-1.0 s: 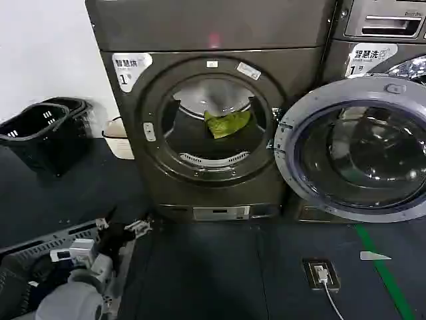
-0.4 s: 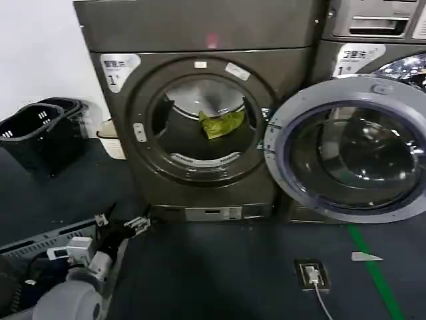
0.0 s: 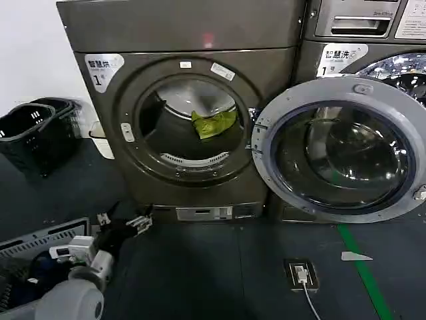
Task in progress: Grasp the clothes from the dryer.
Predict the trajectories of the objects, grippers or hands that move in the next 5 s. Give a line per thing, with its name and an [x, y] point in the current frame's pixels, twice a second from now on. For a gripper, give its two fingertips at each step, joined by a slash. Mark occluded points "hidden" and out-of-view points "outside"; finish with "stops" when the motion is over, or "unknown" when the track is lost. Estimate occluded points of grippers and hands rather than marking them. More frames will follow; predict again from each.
yellow-green cloth: [213, 125] [204, 125] [205, 126] [204, 130] [203, 136] [198, 143] [197, 149] [195, 158] [194, 166] [194, 173] hidden
black robot gripper: [119, 201]/[152, 204] [120, 198]/[154, 201] [122, 195]/[156, 198] [126, 193]/[160, 197] [126, 192]/[160, 196] [126, 192]/[159, 196] [126, 192]/[160, 196] [126, 193]/[160, 197] [127, 192]/[160, 196] [128, 191]/[161, 194] [131, 190]/[164, 193]

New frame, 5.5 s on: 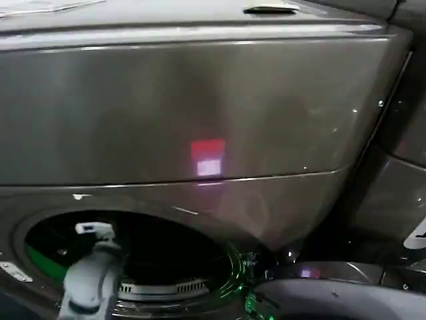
black robot gripper: [134, 188]/[166, 191] [147, 175]/[175, 178] [157, 167]/[182, 169] [165, 164]/[187, 167] [172, 166]/[187, 168] [177, 165]/[182, 166] [174, 167]/[176, 167] [170, 173]/[172, 174] [168, 182]/[171, 183] [166, 187]/[168, 187] [164, 187]/[167, 188]

